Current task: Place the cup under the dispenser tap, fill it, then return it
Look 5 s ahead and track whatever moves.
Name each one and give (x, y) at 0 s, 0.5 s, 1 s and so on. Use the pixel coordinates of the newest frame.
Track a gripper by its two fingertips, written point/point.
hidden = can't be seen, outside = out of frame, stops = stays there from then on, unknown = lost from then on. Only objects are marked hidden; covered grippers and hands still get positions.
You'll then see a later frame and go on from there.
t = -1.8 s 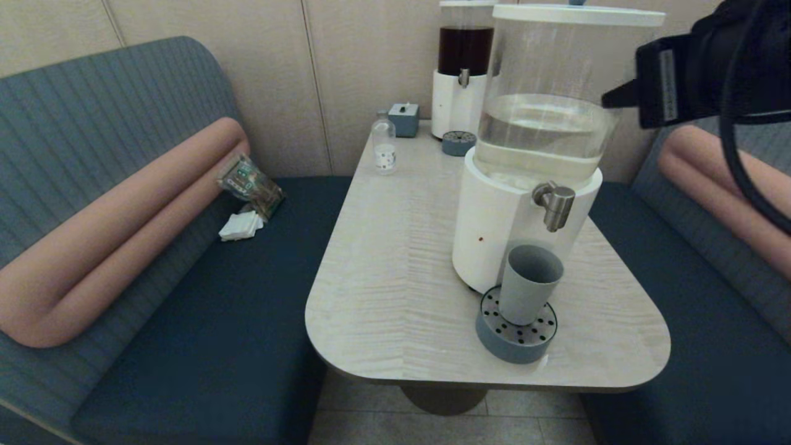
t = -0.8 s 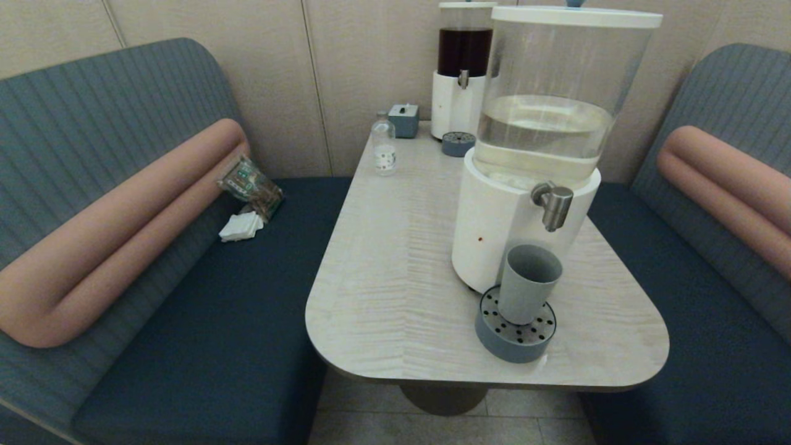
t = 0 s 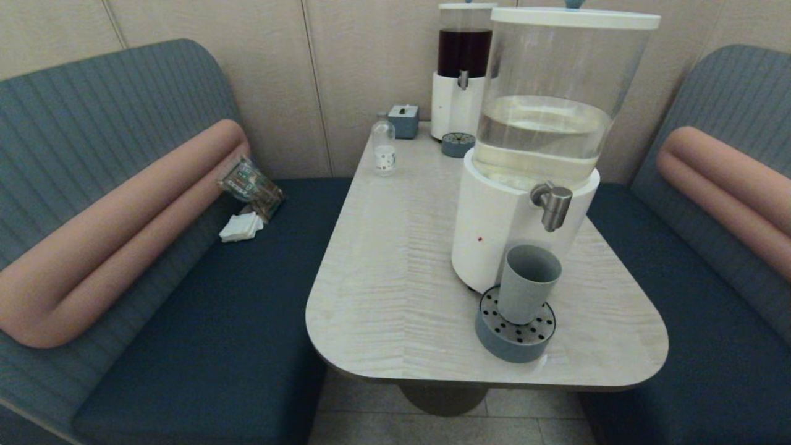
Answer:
robot's left gripper: outside outside outside outside outside (103, 178)/(104, 178) (283, 211)/(287, 229) (358, 255)/(375, 297) (446, 266)/(474, 320) (482, 268)/(512, 323) (491, 262)/(521, 313)

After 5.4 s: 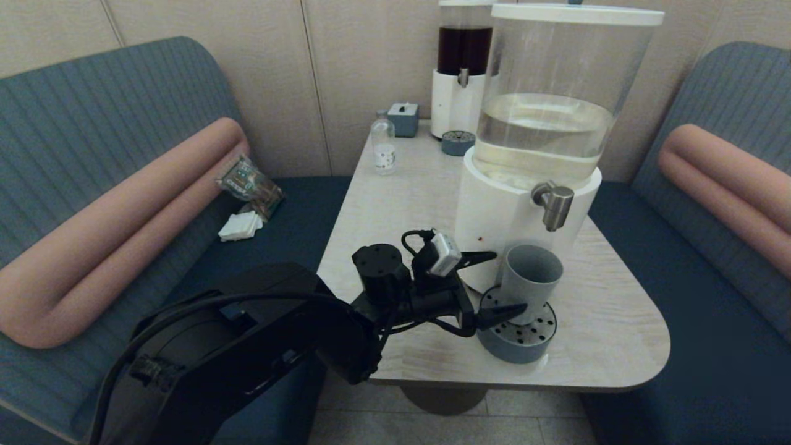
grey cup: (529, 284) (529, 284) (529, 284) (534, 289) (536, 294) (501, 284) (425, 261) (360, 239) (347, 228) (355, 231) (357, 236)
robot's left gripper: (495, 253)/(525, 303) (509, 255)/(541, 305) (517, 262)/(548, 314) (527, 268)/(550, 304) (534, 271)/(555, 303) (516, 273)/(538, 306) (432, 238)/(453, 262) (350, 224)/(371, 239) (343, 214)/(363, 227) (352, 221)/(371, 233) (354, 230)/(373, 242)

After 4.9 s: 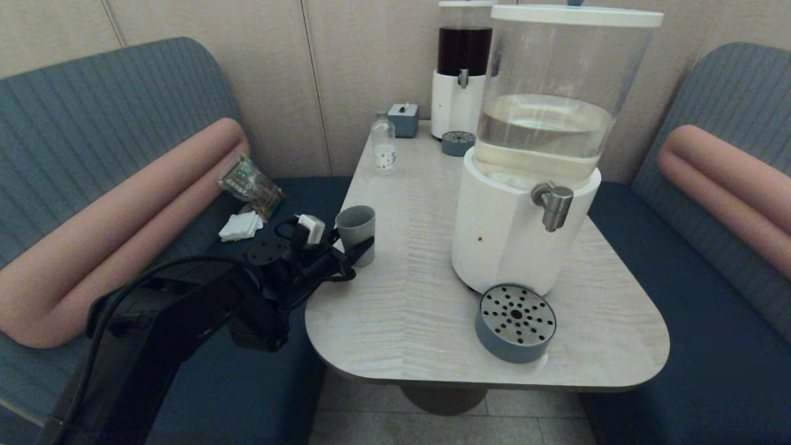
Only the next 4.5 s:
robot's left gripper: (354, 230)/(372, 242) (351, 232)/(377, 249) (338, 244)/(370, 263) (301, 242)/(333, 261) (206, 188)/(208, 188) outside outside outside stops

